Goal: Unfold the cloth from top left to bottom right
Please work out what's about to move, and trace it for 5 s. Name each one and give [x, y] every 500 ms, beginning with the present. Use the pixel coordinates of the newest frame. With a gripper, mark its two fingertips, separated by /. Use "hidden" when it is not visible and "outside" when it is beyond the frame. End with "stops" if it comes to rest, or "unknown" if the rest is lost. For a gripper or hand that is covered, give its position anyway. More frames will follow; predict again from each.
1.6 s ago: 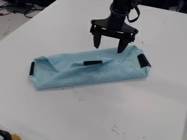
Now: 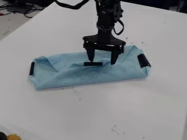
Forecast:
light blue cloth: [90, 68] [90, 68] [90, 68] [90, 68] [90, 68] [90, 68] [90, 68] [91, 67] [91, 65] [89, 68] [90, 77]
black robot gripper: [91, 62]/[112, 65] [89, 66]/[107, 68] [90, 64]/[108, 66] [93, 60]/[115, 63] [96, 61]/[117, 63] [97, 65]/[115, 67] [99, 68]/[110, 69] [102, 64]/[109, 64] [105, 57]/[110, 57] [108, 69]/[113, 69] [117, 92]/[122, 92]

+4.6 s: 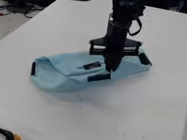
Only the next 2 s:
light blue cloth: [89, 68] [90, 79] [92, 89] [92, 90] [92, 91]
black robot gripper: [109, 72]/[114, 72] [119, 98]/[124, 97] [121, 120]/[127, 118] [118, 114]/[137, 110] [116, 110]/[143, 106]

